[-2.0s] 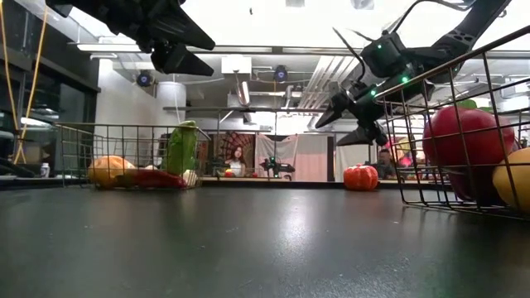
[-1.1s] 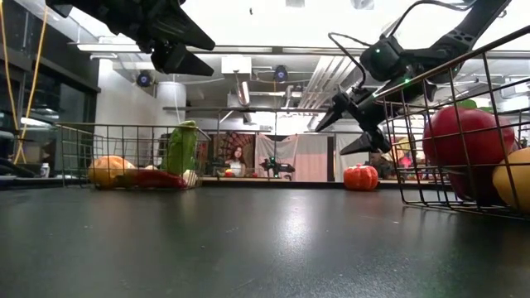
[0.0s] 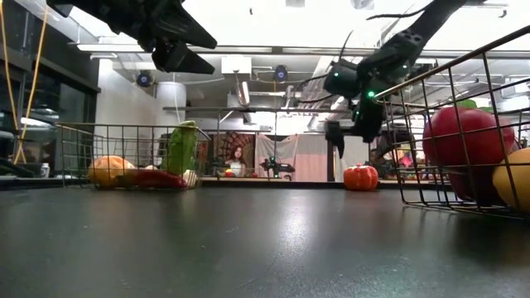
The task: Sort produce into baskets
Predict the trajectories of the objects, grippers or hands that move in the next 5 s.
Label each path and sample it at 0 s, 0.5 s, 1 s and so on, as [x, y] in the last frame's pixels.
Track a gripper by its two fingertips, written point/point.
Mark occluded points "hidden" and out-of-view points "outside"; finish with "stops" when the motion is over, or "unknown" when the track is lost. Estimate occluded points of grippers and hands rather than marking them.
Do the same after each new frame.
small orange pumpkin: [360, 177] [360, 177] [359, 178] [359, 178] [361, 178] [363, 177] [364, 174] [354, 149] [302, 94] [232, 71] [192, 81]
left gripper: [216, 45]/[214, 71] [216, 45]/[214, 71] [216, 45]/[214, 71] [216, 45]/[214, 71] [215, 44]/[214, 71] [214, 45]/[213, 72] [212, 47]/[212, 74] [211, 49]/[211, 75] [212, 48]/[212, 74] [206, 33]/[206, 58] [185, 0]/[188, 21]
right gripper: [340, 158]/[376, 158] [342, 155]/[375, 153] [341, 167]/[376, 168] [342, 174]/[377, 174] [345, 182]/[379, 182] [346, 186]/[381, 184] [348, 184]/[382, 179] [338, 157]/[371, 151] [284, 93]/[316, 100] [213, 58]/[243, 85] [174, 68]/[201, 96]

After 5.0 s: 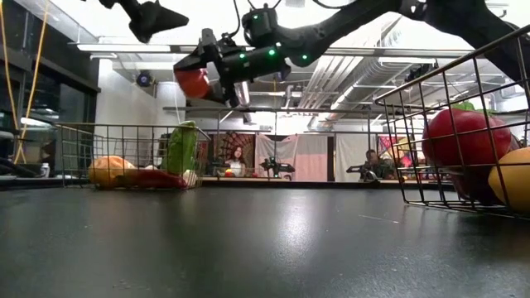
small orange pumpkin: [192, 81] [193, 87] [192, 95] [180, 131] [174, 144] stops
left gripper: [185, 0]/[188, 21] [168, 6]/[162, 35] [158, 8]/[151, 34] [152, 4]/[147, 34] [150, 14]/[145, 41] [153, 19]/[148, 44] [162, 30]/[161, 51] [173, 18]/[183, 45] [158, 43]/[173, 73] [152, 52]/[168, 82] [148, 59]/[164, 88]
right gripper: [174, 68]/[201, 96] [174, 75]/[204, 100] [174, 79]/[204, 99] [173, 79]/[199, 97] [184, 99]/[211, 110] [198, 109]/[221, 118] [243, 95]/[257, 104] [326, 73]/[327, 88] [383, 64]/[375, 87] [397, 74]/[399, 98] [412, 69]/[409, 99]

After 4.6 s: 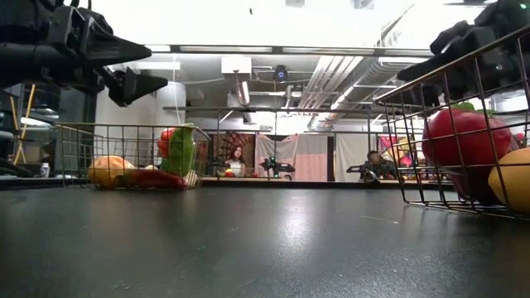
left gripper: [152, 53]/[168, 82] [147, 61]/[163, 89] [143, 69]/[158, 97] [131, 41]/[148, 74] [115, 3]/[140, 43] stops
right gripper: [397, 76]/[402, 100] [416, 67]/[411, 99] [434, 58]/[419, 98] [449, 43]/[417, 80] [457, 32]/[410, 62] [460, 37]/[410, 68] [460, 41]/[410, 72] stops

